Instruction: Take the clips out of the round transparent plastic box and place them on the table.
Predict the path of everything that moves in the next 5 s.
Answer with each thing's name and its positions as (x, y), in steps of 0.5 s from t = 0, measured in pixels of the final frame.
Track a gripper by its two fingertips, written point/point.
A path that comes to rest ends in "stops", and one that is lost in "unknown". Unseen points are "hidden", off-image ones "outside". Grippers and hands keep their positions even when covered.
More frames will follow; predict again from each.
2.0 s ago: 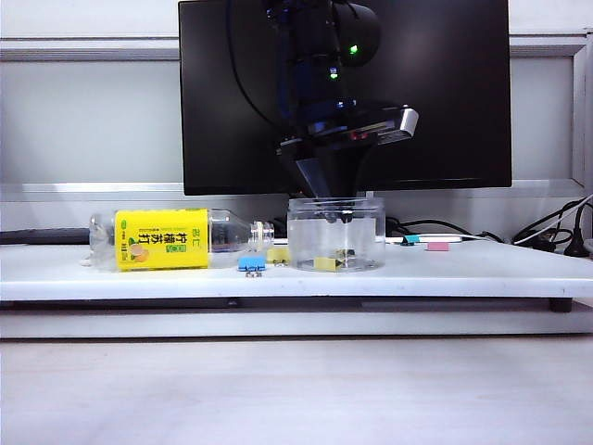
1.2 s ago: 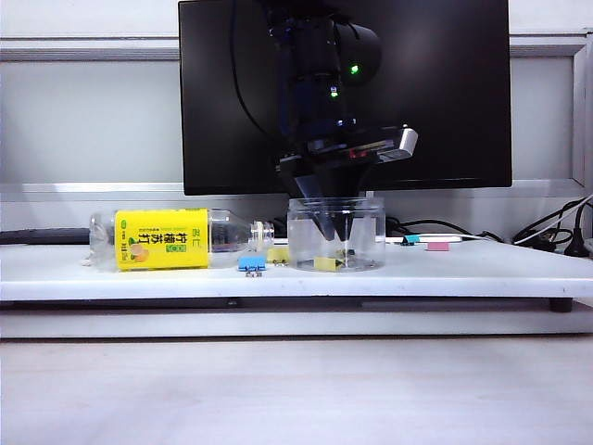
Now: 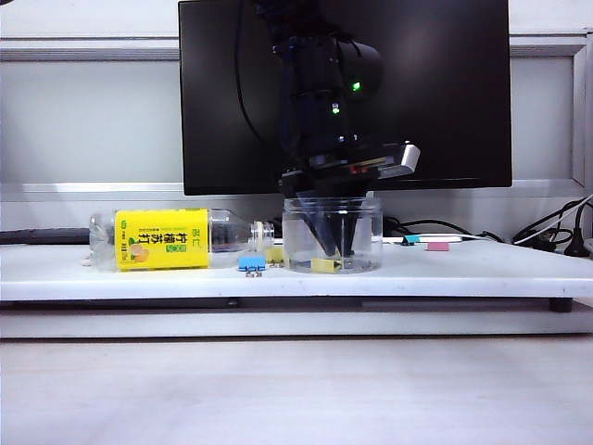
yellow binder clip: (325, 265) (319, 243) (325, 216) (345, 176) (383, 140) (407, 180) (419, 231) (426, 252) stops
robot's left gripper: (333, 259)/(346, 260) (336, 271)/(339, 271) (352, 234)/(353, 234) (358, 190)/(360, 190) (397, 153)/(399, 153) (432, 200)/(434, 200) (428, 225)/(431, 224) (418, 225)/(429, 223) (402, 91)/(413, 85) outside outside

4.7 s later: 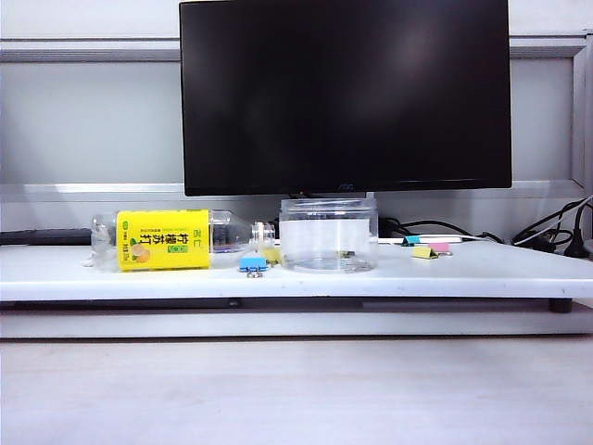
robot's left gripper: outside outside outside outside outside outside outside outside/(5, 64) (11, 173)/(13, 172) (14, 210)/(14, 210) (6, 231)/(6, 231)
robot's right gripper: outside outside outside outside outside outside outside outside (564, 108)/(574, 114) (563, 172)/(563, 172) (574, 227)/(575, 227)

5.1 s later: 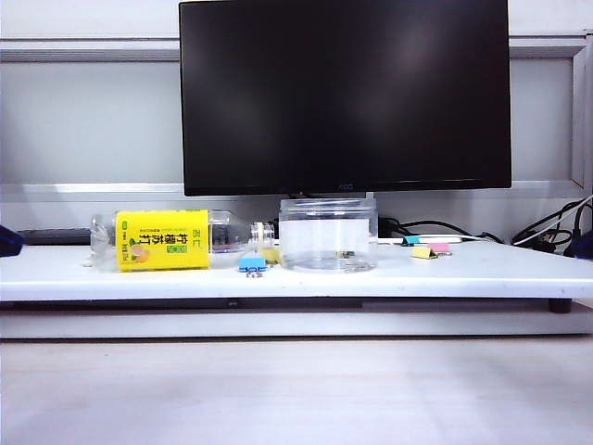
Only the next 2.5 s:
robot's left gripper: (2, 235)/(2, 235) (1, 240)/(1, 240) outside outside outside outside
robot's right gripper: (581, 248)/(581, 248) (581, 248)/(581, 248) outside outside stops

